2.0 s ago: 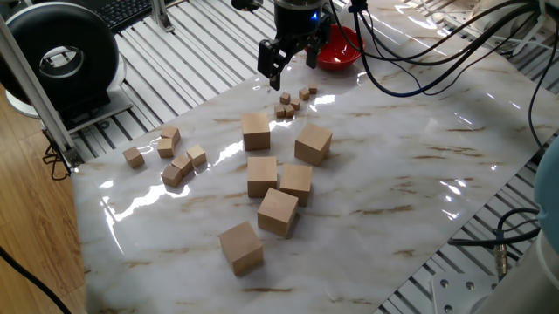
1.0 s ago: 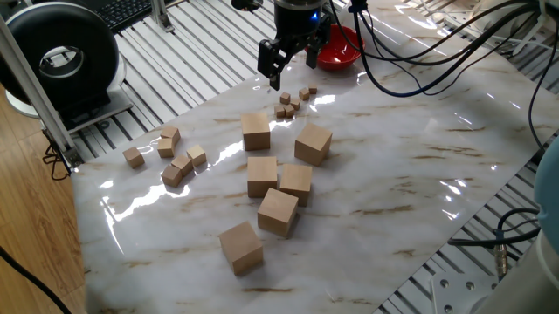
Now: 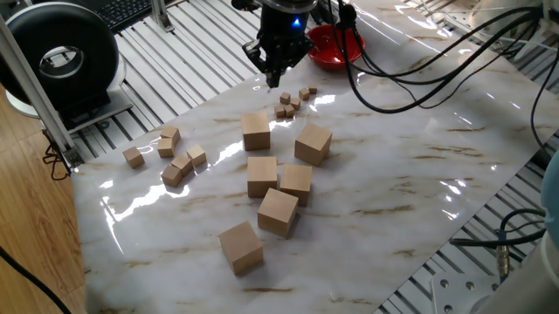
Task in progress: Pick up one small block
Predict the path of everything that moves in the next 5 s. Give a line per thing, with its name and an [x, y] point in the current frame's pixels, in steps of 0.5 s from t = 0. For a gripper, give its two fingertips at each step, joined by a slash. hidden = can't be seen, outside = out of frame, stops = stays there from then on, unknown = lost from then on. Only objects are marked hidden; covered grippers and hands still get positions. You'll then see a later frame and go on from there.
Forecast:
gripper: [270, 84]/[271, 84] [273, 85]/[274, 85] [290, 87]/[291, 87] [301, 80]/[302, 80] [298, 75]/[299, 74] [286, 73]/[286, 73] [281, 70]/[282, 69] [282, 70]/[282, 70] [289, 82]/[289, 81] [296, 107]/[296, 106] [305, 123]/[297, 109]

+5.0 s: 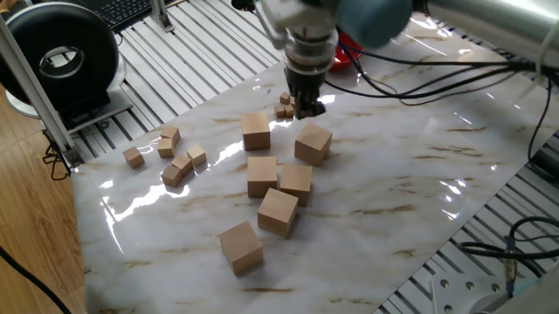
large wooden block: [313, 144] [313, 144] [313, 144] [313, 144] [313, 144] [314, 144] [312, 144] [311, 143] [304, 142] [305, 139] [312, 120]
gripper: [304, 123]/[296, 109] [322, 117]/[295, 92] [322, 119]/[293, 96] [326, 118]/[295, 99] [318, 132]/[287, 112] [324, 142]/[293, 121] [329, 139]/[298, 118] [325, 144]/[294, 123] [314, 149]/[293, 134] [299, 141]/[297, 140] [306, 131]/[306, 131]

